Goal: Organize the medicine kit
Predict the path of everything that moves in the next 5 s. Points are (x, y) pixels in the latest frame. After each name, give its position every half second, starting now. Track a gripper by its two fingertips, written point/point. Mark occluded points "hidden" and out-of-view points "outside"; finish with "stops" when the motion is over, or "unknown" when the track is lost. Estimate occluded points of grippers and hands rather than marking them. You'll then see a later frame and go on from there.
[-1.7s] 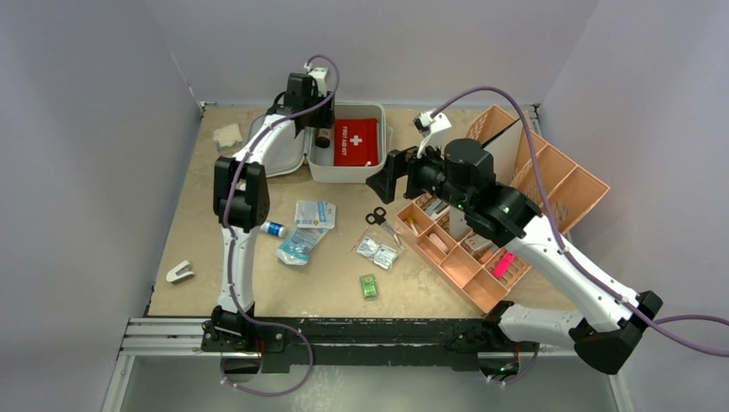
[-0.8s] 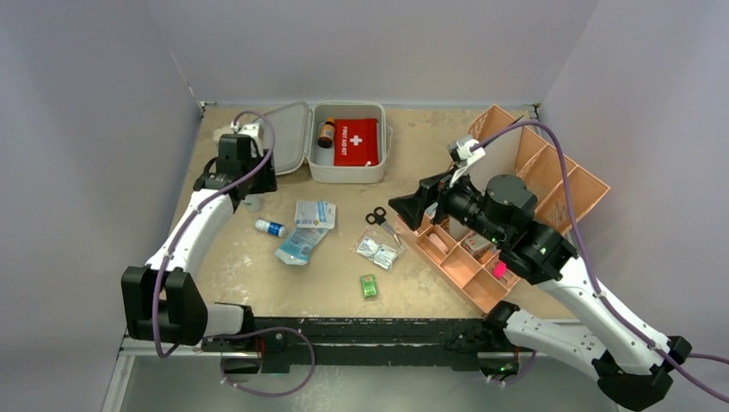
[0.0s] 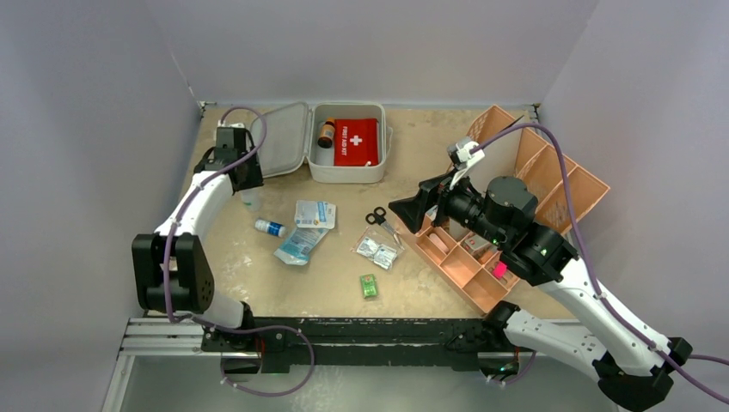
white bottle with teal label: (251, 198) (242, 208) (229, 229) (224, 238) (224, 238) (225, 237) (227, 237) (250, 209) (284, 189) (325, 203) (325, 195)
robot's left gripper: (238, 185)/(256, 182) (234, 188)/(246, 185) (244, 183)/(249, 182) (210, 189)/(233, 181) (208, 225)/(231, 214) (211, 232)/(229, 223) (216, 230)/(225, 225) (218, 206)/(228, 203) (270, 174)/(278, 173) (312, 185)/(316, 186) (320, 176)/(322, 175)
robot's right gripper: (391, 202)/(418, 183) (392, 204)/(420, 184) (390, 206)/(418, 188) (389, 207)/(416, 189) (390, 207)/(417, 189) (394, 210)/(421, 192) (394, 210)/(421, 192) (388, 208)/(416, 191) (363, 204)/(381, 185) (339, 216)/(351, 199) (330, 211)/(334, 206)

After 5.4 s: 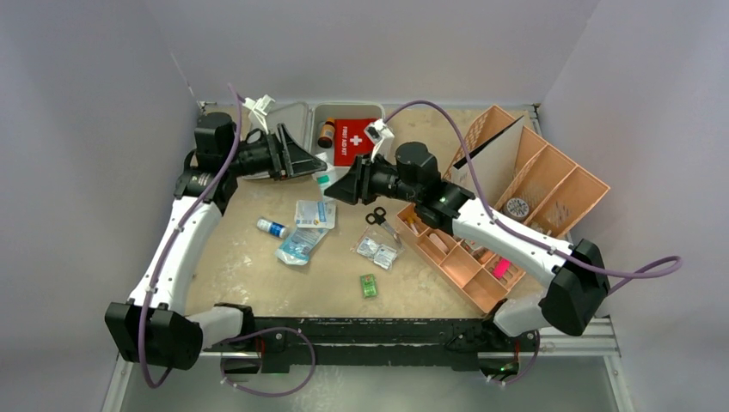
white bottle with teal label: (326, 175) (331, 161) (333, 162) (330, 168) (332, 167) (333, 162) (330, 155) stops
robot's left gripper: (317, 167)/(326, 164) (319, 163)/(327, 158) (327, 159)/(332, 156) (340, 162)/(346, 158) (337, 157)/(344, 153) (335, 147)/(345, 143) (332, 134)/(345, 132) (320, 152)/(334, 152) (319, 152)/(334, 152) (317, 145)/(335, 146) (320, 137)/(337, 138)
robot's right gripper: (327, 191)/(334, 188) (326, 177)/(334, 176) (332, 174)/(339, 174) (327, 182)/(334, 181) (331, 179)/(339, 178) (341, 189)/(366, 181) (368, 199)/(393, 183) (377, 199)/(403, 181) (377, 197)/(405, 180) (381, 197)/(408, 180) (383, 197)/(412, 180)

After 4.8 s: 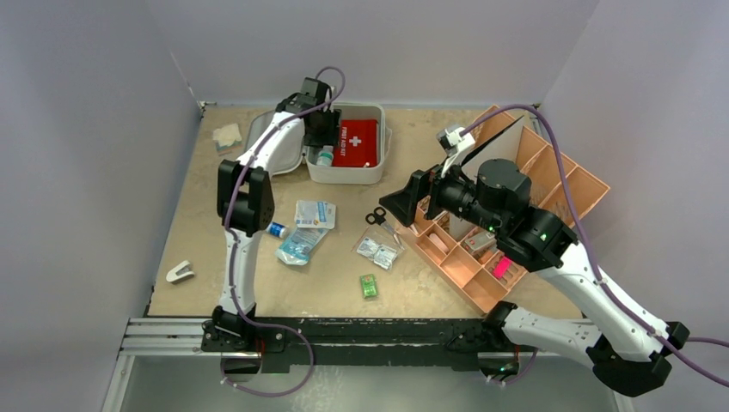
flat white and blue packet: (316, 214) (316, 214) (316, 214) (316, 214) (316, 214) (316, 207) (321, 189) (325, 177) (322, 172) hidden hidden
robot's left gripper: (323, 145)/(339, 146) (297, 143)/(316, 145) (290, 192)/(305, 190) (294, 206)/(306, 202) (298, 210)/(309, 206) (305, 203)/(306, 202) (307, 175)/(308, 175) (308, 170)/(309, 169) (310, 167)/(311, 166) (276, 145)/(285, 139) (270, 201)/(282, 196)
robot's right gripper: (381, 198)/(409, 180) (390, 200)/(421, 185) (394, 205)/(423, 189) (395, 206)/(424, 189) (394, 206)/(423, 189) (394, 206)/(423, 189) (378, 199)/(402, 184) (334, 199)/(347, 174) (315, 187)/(316, 176) (303, 162)/(304, 162) (333, 128)/(333, 128)

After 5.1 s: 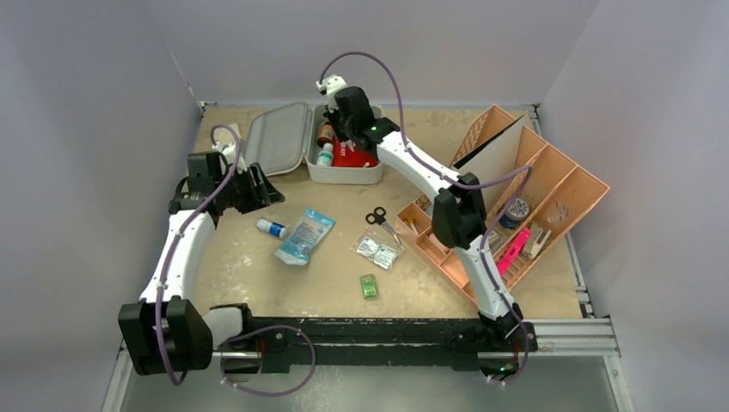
robot's left gripper: (271, 201)/(283, 197) (277, 200)/(289, 197) (278, 201)/(290, 198) (278, 201)/(291, 198) (277, 202)/(290, 198) (277, 214)/(289, 210) (297, 162)/(308, 159) (337, 127)/(345, 124) (351, 128)/(357, 127) (357, 122)/(365, 121) (346, 114)/(358, 115)
robot's right gripper: (338, 127)/(338, 126) (360, 130)/(360, 129) (359, 121)/(368, 116) (350, 117)/(366, 110) (351, 115)/(365, 108) (353, 154)/(368, 144) (355, 162)/(383, 150) (380, 173)/(409, 157) (381, 176)/(410, 161) stops

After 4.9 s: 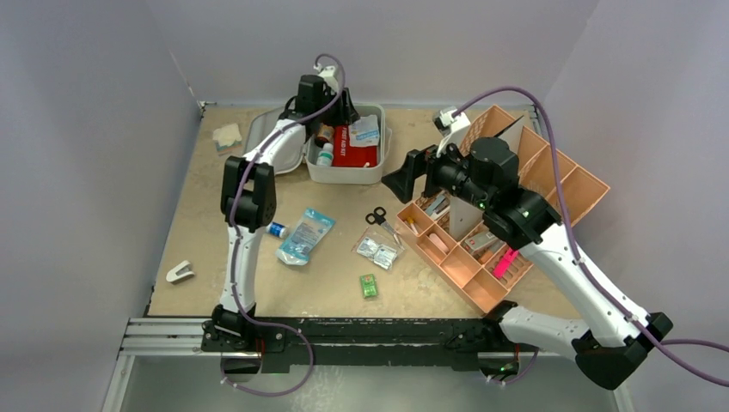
light blue plastic pouch: (304, 238) (304, 238) (304, 238) (304, 239) (302, 240) (297, 241) (297, 235) (314, 193) (331, 151) (340, 141) (343, 143)
robot's left gripper: (348, 117)/(359, 117) (323, 149)/(337, 150) (304, 219)/(320, 222) (315, 237)/(330, 241) (313, 236)/(327, 240) (303, 232)/(318, 238) (311, 234)/(312, 235) (336, 187)/(337, 187) (332, 131)/(333, 131) (348, 123)/(349, 123) (345, 129)/(346, 129)
robot's right gripper: (384, 177)/(412, 161) (392, 184)/(421, 169) (399, 191)/(428, 176) stops

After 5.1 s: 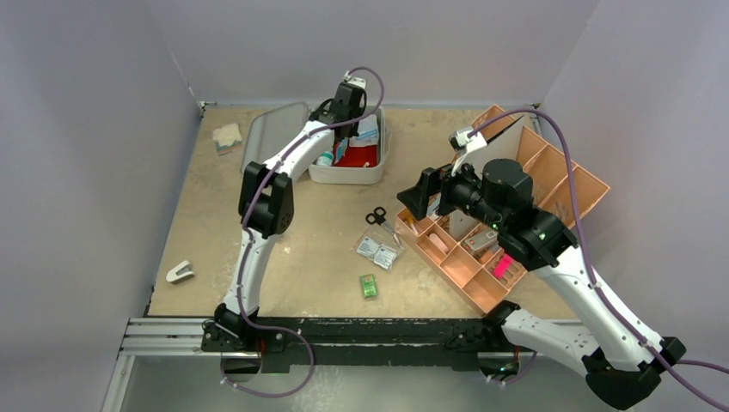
clear zip bag of sachets: (378, 248) (378, 248) (378, 248) (378, 248) (378, 248) (378, 248) (378, 248) (378, 248) (378, 248) (377, 247) (354, 214)
robot's left gripper: (346, 128)/(348, 128) (351, 130)/(361, 132) (357, 135)/(365, 137) (358, 142)/(367, 144) (351, 173)/(360, 175) (325, 189)/(333, 190) (271, 198)/(284, 199) (259, 198)/(274, 200) stops
robot's right gripper: (399, 193)/(429, 179) (400, 192)/(430, 179) (403, 192)/(433, 178) (405, 193)/(435, 179) (410, 201)/(440, 188) (405, 216)/(418, 210) (372, 238)/(385, 227) (363, 240)/(374, 227) (369, 248)/(378, 238) (372, 244)/(372, 244) (355, 216)/(355, 216)

